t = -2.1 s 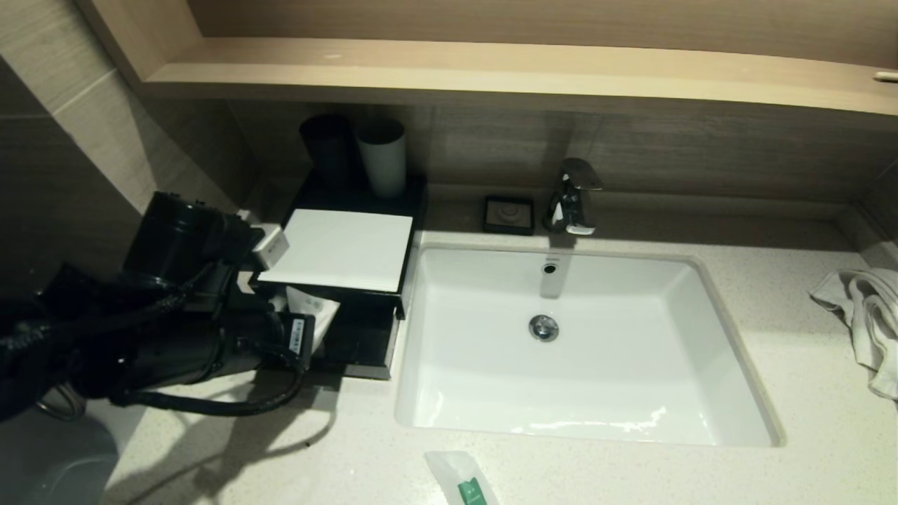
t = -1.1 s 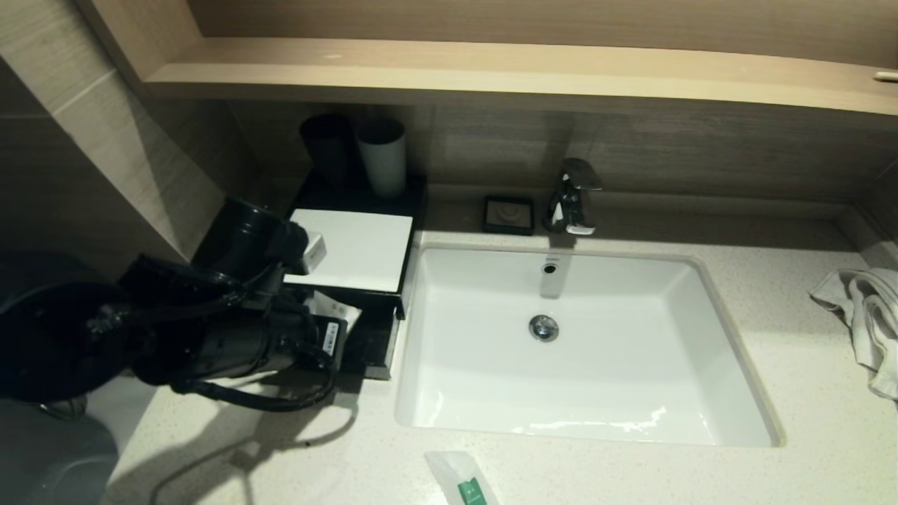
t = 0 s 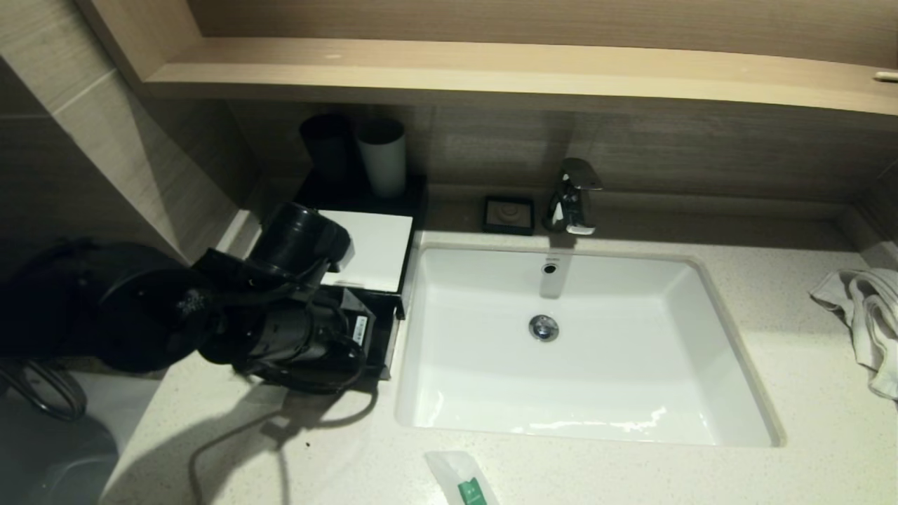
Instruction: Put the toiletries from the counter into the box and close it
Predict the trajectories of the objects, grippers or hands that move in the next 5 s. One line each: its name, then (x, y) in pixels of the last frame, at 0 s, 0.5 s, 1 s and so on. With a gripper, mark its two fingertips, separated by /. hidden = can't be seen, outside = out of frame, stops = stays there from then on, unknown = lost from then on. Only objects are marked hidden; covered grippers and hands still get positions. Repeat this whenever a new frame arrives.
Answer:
small white toiletry packet: (347, 317) (356, 316) hidden hidden hidden hidden hidden hidden (365, 313) stops
robot's left gripper: (351, 332)/(353, 332) (363, 326)/(365, 326) (368, 326)/(370, 326) (370, 314)/(372, 315) (375, 306)/(377, 306) (376, 304)/(378, 305) (366, 306)/(386, 309) (344, 297)/(395, 304) (319, 289)/(387, 297) (313, 278)/(350, 282) (323, 339)/(325, 340)

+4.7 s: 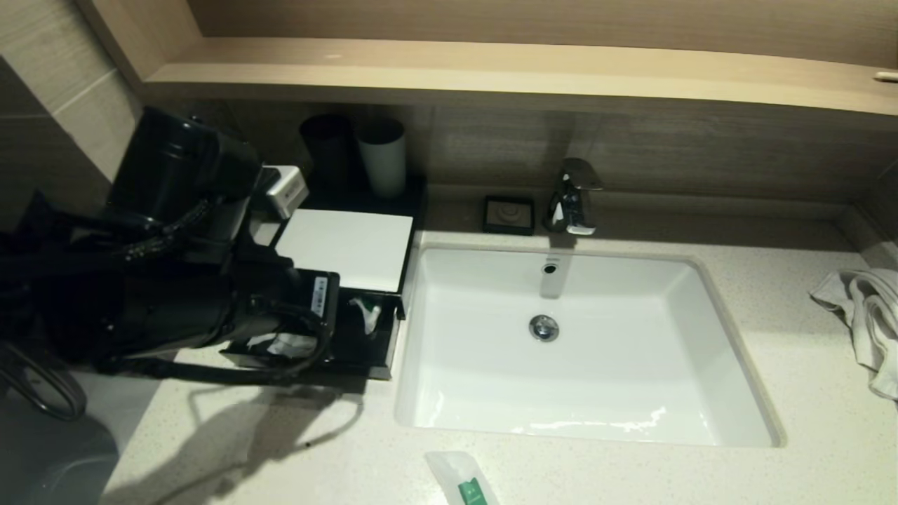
robot's left gripper: (327, 292)/(329, 292) (319, 356)/(322, 356) (324, 363)/(326, 364) (332, 393)/(334, 393) (388, 435)/(390, 436) (427, 434)/(429, 436) (464, 423)/(466, 424) (463, 433)/(465, 435) (443, 416)/(485, 455) (433, 420)/(490, 485) (433, 424)/(490, 503)

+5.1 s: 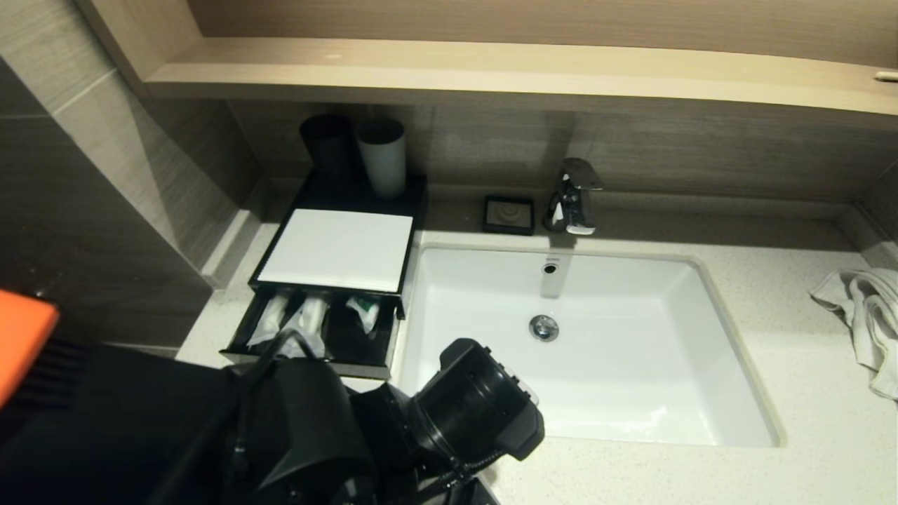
white toiletry packet with green label: hidden hidden hidden hidden hidden hidden hidden hidden (455, 458) (411, 403) (368, 347)
robot's left gripper: (437, 426)/outside (440, 434)/outside (441, 437)/outside (442, 438)/outside (442, 439)/outside (456, 458)/(483, 500) (469, 477)/(470, 479) (476, 466)/(477, 469) (449, 443)/(450, 445) (403, 396)/(404, 398) (363, 328)/(364, 329)

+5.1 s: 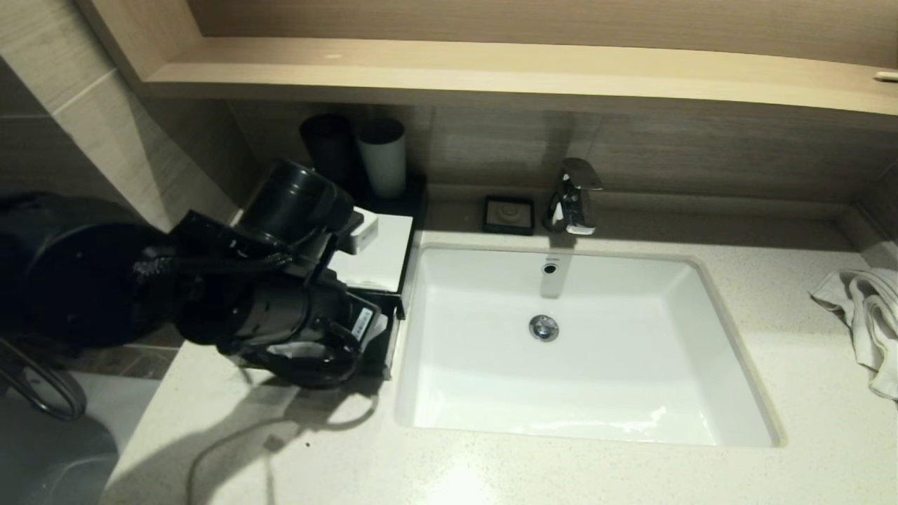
white toiletry packet with green label: (356, 332) (349, 333) (344, 334) (338, 340) (339, 343) (343, 341) (345, 340) stops
robot's left gripper: (356, 313)/(357, 314) (356, 295)/(358, 296) (358, 301)/(360, 302) (351, 307)/(353, 308) (348, 325)/(349, 325) (350, 323)/(355, 324) (328, 306)/(376, 315) (293, 284)/(358, 296) (289, 314)/(291, 314) (266, 357)/(268, 358) (278, 375)/(280, 375)

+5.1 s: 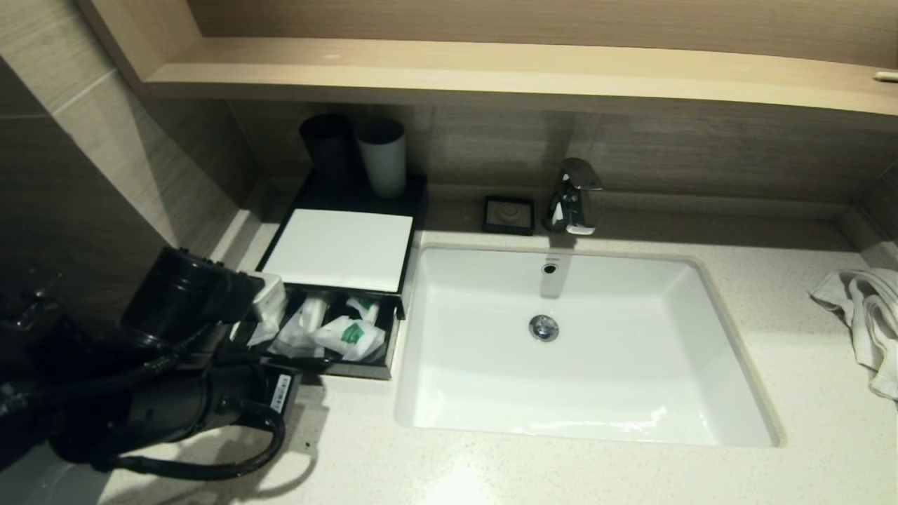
white toiletry packet with green label: (349, 337) (349, 337) (349, 337) (349, 337) (349, 337) (354, 321) (357, 308) hidden hidden hidden hidden
black box drawer: (314, 332) (314, 332) (314, 332) (314, 332) (314, 332) (320, 319) (324, 307) (327, 299) (329, 294) (331, 290) (332, 287)
robot's left gripper: (282, 378)/(284, 378) (285, 388)/(287, 389) (291, 390)/(293, 390) (298, 380)/(300, 381) (307, 370)/(309, 370) (317, 352)/(319, 353) (322, 339)/(324, 340) (329, 327)/(331, 328) (335, 316)/(337, 316) (340, 308)/(342, 308) (341, 296)/(342, 296)

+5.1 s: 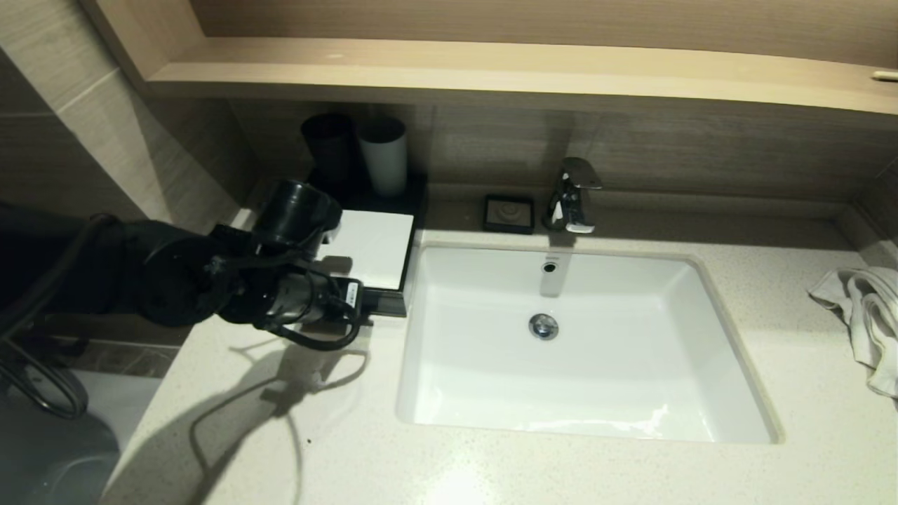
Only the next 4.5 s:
robot's left gripper: (335, 296)/(337, 296) (305, 312)/(307, 312) (244, 293)/(246, 294) (178, 273)/(180, 273) (136, 264)/(138, 264) (76, 302)/(80, 302) (14, 359)/(18, 359) outside outside outside

